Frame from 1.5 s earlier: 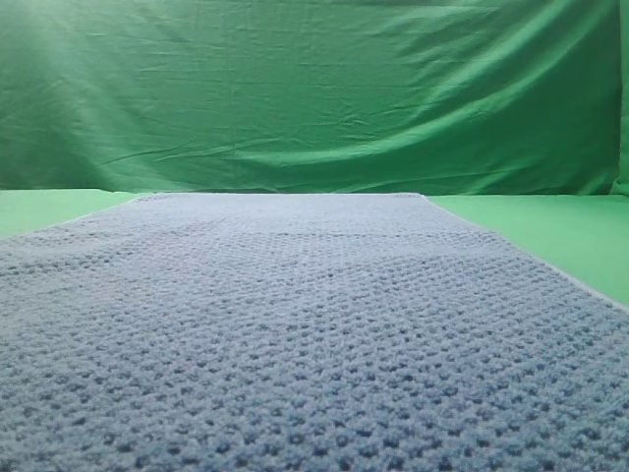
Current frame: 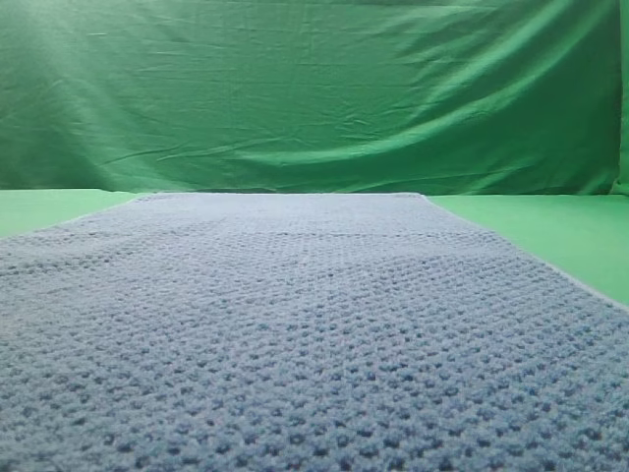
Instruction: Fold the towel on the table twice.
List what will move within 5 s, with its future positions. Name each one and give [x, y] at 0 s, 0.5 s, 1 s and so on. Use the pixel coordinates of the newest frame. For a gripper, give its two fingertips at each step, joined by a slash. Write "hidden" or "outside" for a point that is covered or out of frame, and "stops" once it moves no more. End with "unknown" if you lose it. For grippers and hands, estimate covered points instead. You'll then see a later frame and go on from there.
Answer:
left gripper: outside outside outside outside outside outside outside [6, 161]/[58, 151] [1, 217]/[83, 207] [8, 233]/[88, 230] [8, 234]/[87, 237]
right gripper: outside outside outside outside outside outside [519, 115]/[543, 117] [446, 191]/[515, 186] [413, 220]/[517, 215] [406, 238]/[510, 237] [409, 238]/[502, 236]

